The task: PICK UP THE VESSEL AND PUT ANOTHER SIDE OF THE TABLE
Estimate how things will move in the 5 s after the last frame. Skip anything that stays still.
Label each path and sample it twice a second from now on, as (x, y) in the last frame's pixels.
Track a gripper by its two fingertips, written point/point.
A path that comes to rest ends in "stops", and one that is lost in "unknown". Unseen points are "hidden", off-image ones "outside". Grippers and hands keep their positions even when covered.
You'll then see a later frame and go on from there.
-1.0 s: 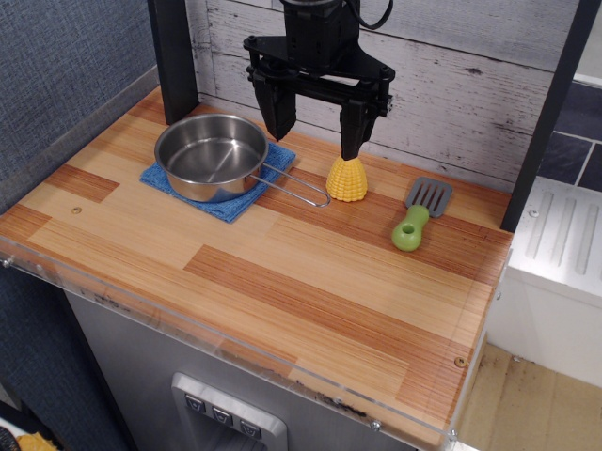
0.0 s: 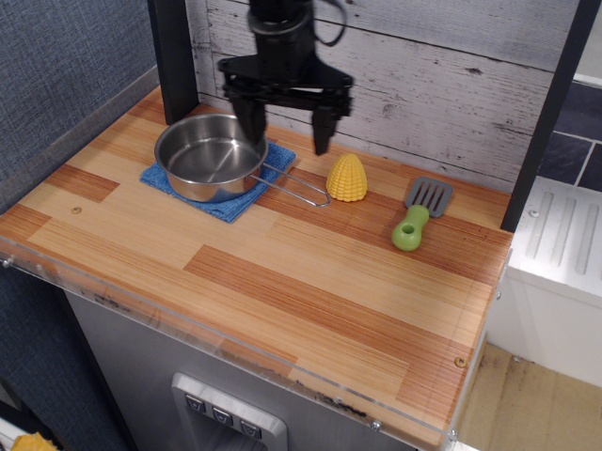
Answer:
steel pan with wire handle: (215, 160) (215, 160) (215, 160) (216, 158) (210, 122) (293, 190) (348, 260) (326, 284) (326, 296) (330, 296) (332, 295)
black robot gripper: (255, 144)/(320, 154) (237, 158)/(297, 166) (243, 171)/(288, 177) (253, 169)/(273, 173) (245, 118)/(261, 124) (335, 192)/(353, 198) (394, 270)/(413, 276) (371, 298)/(394, 307) (373, 299)/(414, 310) (331, 199)/(399, 215) (260, 140)/(328, 156)

